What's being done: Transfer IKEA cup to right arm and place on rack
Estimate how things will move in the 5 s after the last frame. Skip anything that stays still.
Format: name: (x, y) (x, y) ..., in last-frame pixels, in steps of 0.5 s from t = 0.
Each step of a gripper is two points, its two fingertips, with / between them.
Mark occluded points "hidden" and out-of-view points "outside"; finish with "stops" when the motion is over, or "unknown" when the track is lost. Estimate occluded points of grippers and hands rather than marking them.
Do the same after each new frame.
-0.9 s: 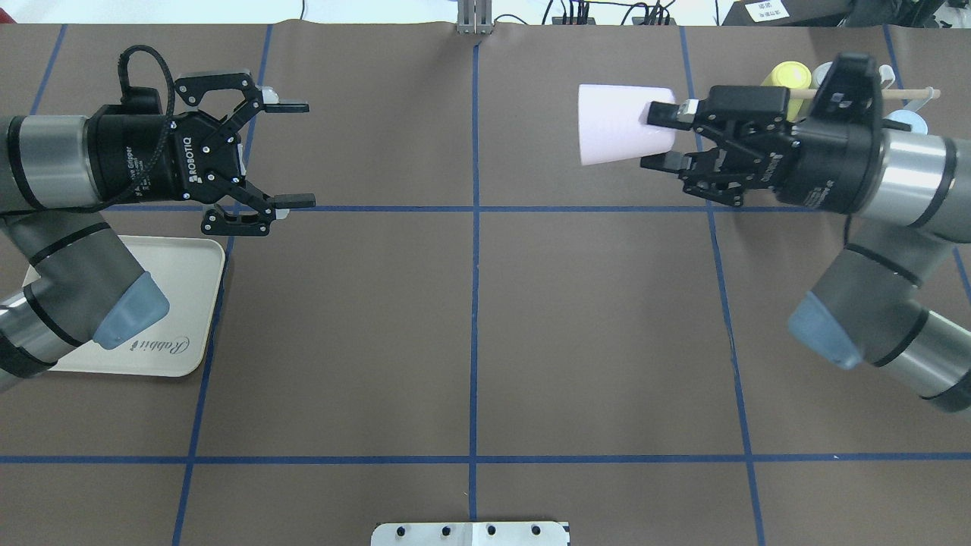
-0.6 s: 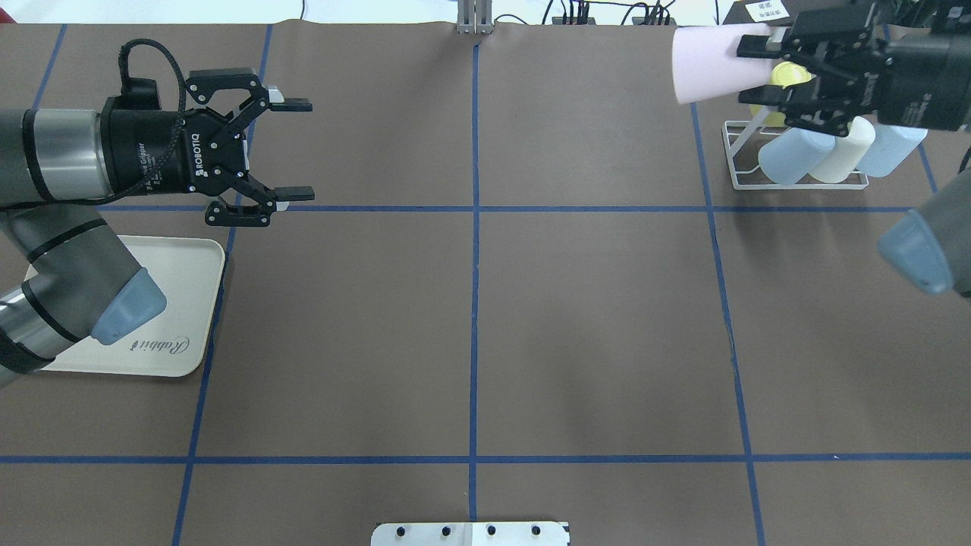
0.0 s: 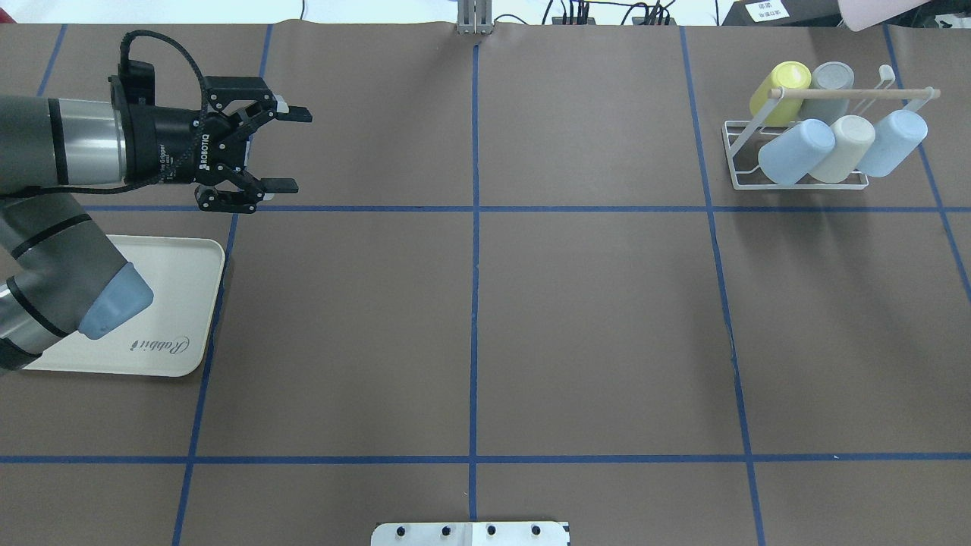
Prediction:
pale pink cup: (878, 3) hidden hidden hidden (904, 34) (896, 47) (888, 60) (882, 73) (874, 85) stops
robot's left gripper: (297, 181)/(309, 117) (244, 173)/(265, 124) (195, 148)/(226, 109) (166, 141)/(203, 108) (160, 140)/(198, 108) (162, 142)/(200, 109) (166, 141)/(203, 108) (167, 140)/(205, 107) (168, 139)/(205, 106) (147, 131)/(188, 101) (26, 129)/(84, 123)
robot's right gripper: outside/(918, 6) outside outside outside/(956, 4) (901, 25)/(939, 29) (889, 40)/(927, 43) (881, 55)/(918, 57) (875, 67)/(912, 69) (861, 70)/(913, 71) (858, 57)/(913, 59) (884, 41)/(939, 44)

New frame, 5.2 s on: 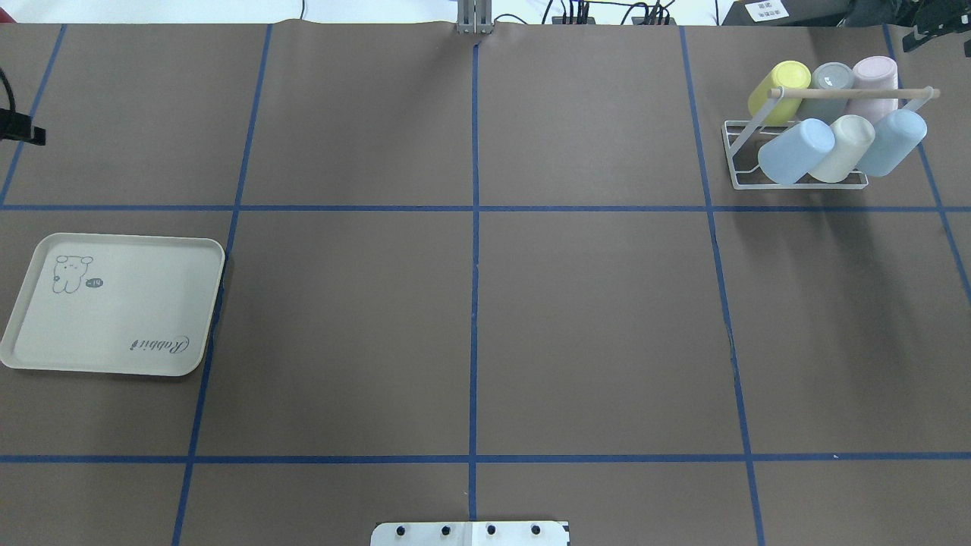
robot's left gripper: outside/(40, 139) outside outside outside outside outside outside outside outside outside outside
robot's right gripper: (905, 48)/(961, 53) (968, 112)/outside outside outside outside (960, 202)/outside (969, 195)/outside outside outside outside outside

